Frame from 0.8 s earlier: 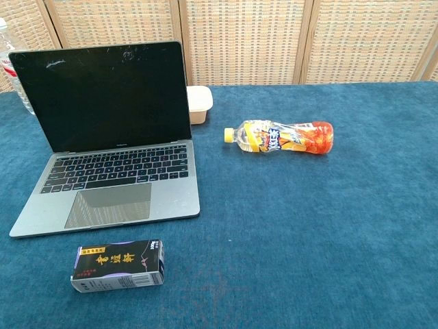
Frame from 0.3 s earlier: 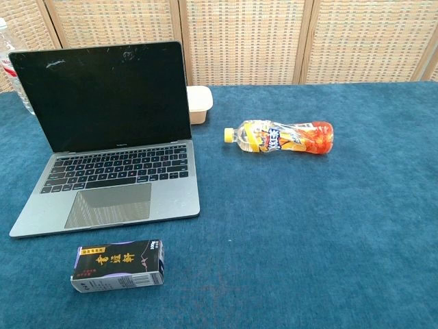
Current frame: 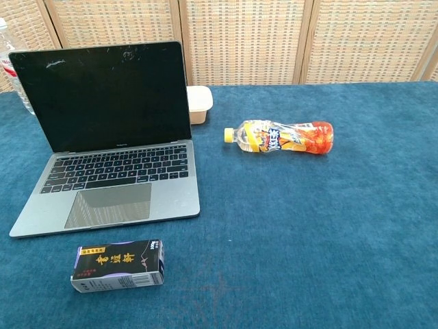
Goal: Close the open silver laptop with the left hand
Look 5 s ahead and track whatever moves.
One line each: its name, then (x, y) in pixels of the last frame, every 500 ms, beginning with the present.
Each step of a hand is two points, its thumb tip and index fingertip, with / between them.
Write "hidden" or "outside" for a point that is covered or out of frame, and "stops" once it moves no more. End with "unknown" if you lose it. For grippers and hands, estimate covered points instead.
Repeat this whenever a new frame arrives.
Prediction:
left robot hand: outside outside outside outside outside (21, 18)/(65, 11) (51, 30)/(89, 31) (57, 32)/(93, 37) (54, 35)/(88, 42) (52, 37)/(87, 49) (51, 37)/(87, 52)

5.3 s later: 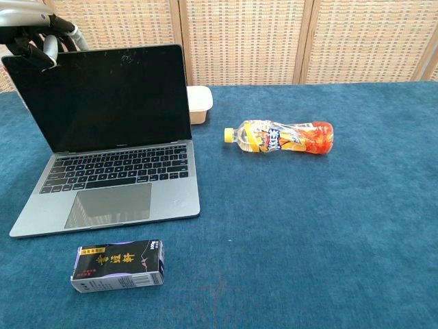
silver laptop: (108, 139) (107, 141) (106, 154) (107, 165) (108, 174) (109, 183) (109, 186) stops
left robot hand: (51, 36)/(87, 53) (49, 35)/(83, 60) (52, 53)/(74, 86) (63, 73)/(81, 109) (72, 90)/(87, 127) (79, 113)/(91, 149) (89, 134)/(98, 169) (97, 151)/(103, 186) (102, 164)/(106, 197) (103, 174)/(107, 206) (100, 169)/(104, 195)

